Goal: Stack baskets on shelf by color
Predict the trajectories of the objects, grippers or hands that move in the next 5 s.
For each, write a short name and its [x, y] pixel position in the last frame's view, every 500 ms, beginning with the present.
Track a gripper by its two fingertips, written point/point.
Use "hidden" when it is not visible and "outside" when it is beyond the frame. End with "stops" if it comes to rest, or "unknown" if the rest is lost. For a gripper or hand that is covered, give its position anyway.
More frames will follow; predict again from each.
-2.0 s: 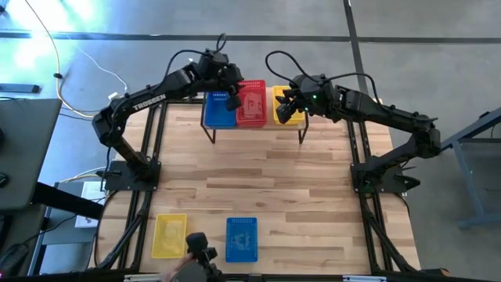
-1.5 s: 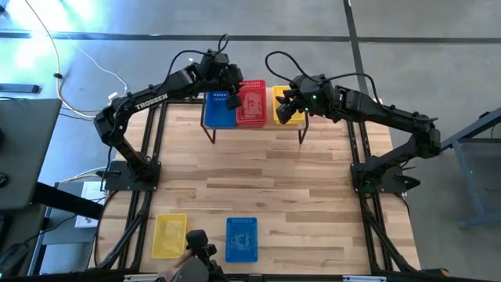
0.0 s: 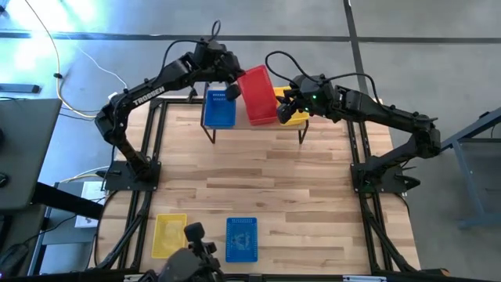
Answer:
red plastic basket: [257, 92] [257, 95] [257, 98] [256, 101] [255, 105] [256, 106] [256, 108] [256, 108] [256, 108] [255, 106] [254, 103]
robot's left gripper: [245, 74]/[245, 74] [244, 80]/[244, 80] [243, 82]/[244, 82] [242, 86]/[242, 87] [243, 88]/[245, 92] [238, 88]/[240, 93] [244, 95]/[245, 100] [255, 121]/[256, 126] [252, 131]/[253, 136] [251, 126]/[252, 132] [246, 125]/[247, 131]

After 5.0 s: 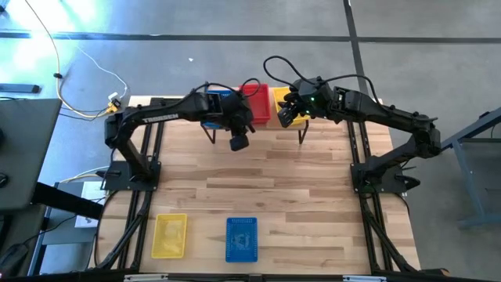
yellow plastic basket: [169, 236] [169, 236] [169, 236] [169, 236] [169, 236] [169, 236] [169, 236] [168, 235] [167, 237] [184, 225] [207, 193]
robot's left gripper: [246, 125]/[247, 131] [225, 144]/[226, 150] [201, 171]/[203, 176] [179, 196]/[182, 199] [160, 208]/[164, 211] [149, 220]/[154, 223] [153, 225]/[158, 228] [152, 228]/[157, 231] [158, 229]/[158, 229] [170, 219]/[170, 219] [195, 184]/[195, 184]
robot's right gripper: [279, 103]/[284, 99] [277, 111]/[282, 107] [274, 128]/[279, 124] [273, 142]/[278, 138] [269, 152]/[274, 147] [269, 157]/[273, 152] [269, 161]/[273, 156] [269, 161]/[273, 156] [269, 161]/[273, 156] [269, 165]/[273, 159] [266, 174]/[266, 166]

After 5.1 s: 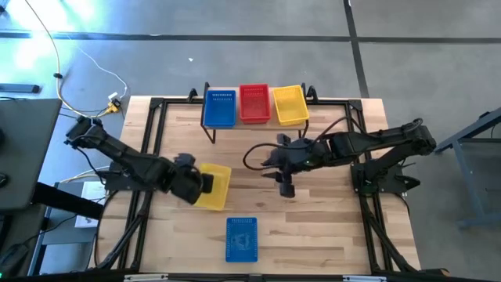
yellow plastic basket: [211, 186] [225, 172] [231, 168] [234, 170] [240, 170] [243, 169] [246, 172] [258, 167] [271, 145] [279, 125] [288, 104]
robot's left gripper: [199, 180]/[199, 180] [218, 165]/[218, 165] [220, 161]/[220, 161] [221, 165]/[221, 165] [230, 166]/[230, 166] [230, 169]/[231, 169] [229, 168]/[233, 169] [229, 165]/[233, 168] [234, 158]/[236, 162] [235, 152]/[236, 156] [234, 146]/[236, 150]
robot's right gripper: [263, 175]/[263, 167] [251, 181]/[249, 171] [243, 193]/[241, 184] [239, 199]/[237, 191] [241, 194]/[240, 186] [244, 189]/[244, 189] [247, 187]/[247, 187] [257, 184]/[257, 184] [267, 166]/[267, 166] [285, 127]/[285, 127] [296, 113]/[296, 113]

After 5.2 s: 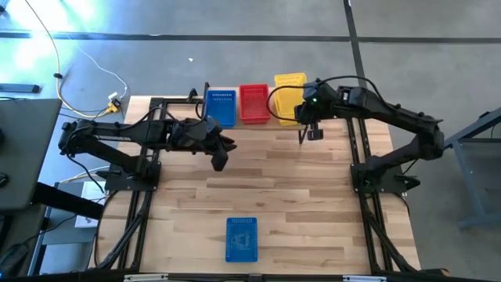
robot's left gripper: [234, 142]/[236, 146] [234, 137]/[236, 140] [234, 136]/[236, 139] [234, 137]/[236, 140] [234, 137]/[236, 141] [237, 156]/[238, 161] [239, 190]/[239, 195] [237, 218]/[237, 223] [228, 240]/[227, 245] [226, 242]/[223, 247] [231, 232]/[227, 235]
robot's right gripper: [298, 114]/[298, 114] [296, 115]/[296, 115] [296, 115]/[296, 115] [296, 117]/[296, 117] [295, 118]/[296, 112] [291, 120]/[294, 114] [281, 133]/[285, 128] [279, 136]/[282, 131] stops

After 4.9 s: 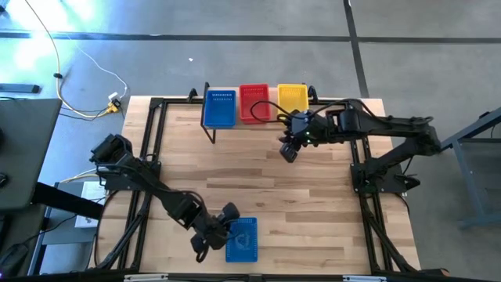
blue plastic basket: [242, 240] [242, 240] [242, 240] [242, 239] [242, 236] [245, 209] [239, 170] [223, 131] [211, 100] stops
robot's left gripper: [231, 234]/[227, 237] [227, 232]/[223, 234] [229, 227]/[225, 229] [230, 228]/[225, 229] [228, 226]/[228, 226] [231, 217]/[231, 217] [230, 188]/[230, 188] [220, 145]/[220, 145] [213, 112]/[213, 112] [215, 114]/[215, 114] [217, 113]/[217, 113]

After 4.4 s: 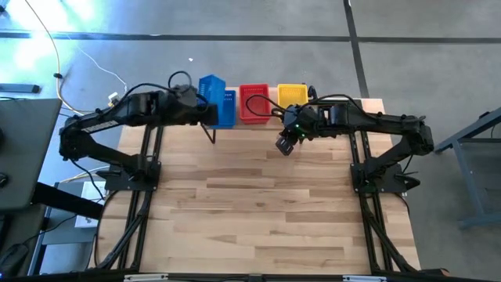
blue plastic basket: [211, 98] [213, 99] [214, 101] [215, 103] [216, 105] stops
robot's left gripper: [214, 112]/[214, 112] [217, 113]/[217, 113] [217, 112]/[218, 112] [218, 111]/[219, 111] [221, 106]/[222, 106] [219, 107]/[220, 107] [218, 106]/[220, 106] [222, 100]/[226, 100] [212, 90]/[217, 92] [195, 95]/[199, 98] [186, 102]/[190, 106]
robot's right gripper: [280, 134]/[284, 129] [282, 133]/[286, 128] [283, 134]/[287, 129] [285, 135]/[289, 130] [288, 136]/[292, 131] [288, 136]/[292, 131] [290, 137]/[294, 132] [290, 137]/[294, 132] [271, 133]/[275, 128] [250, 105]/[253, 101] [237, 83]/[242, 80]

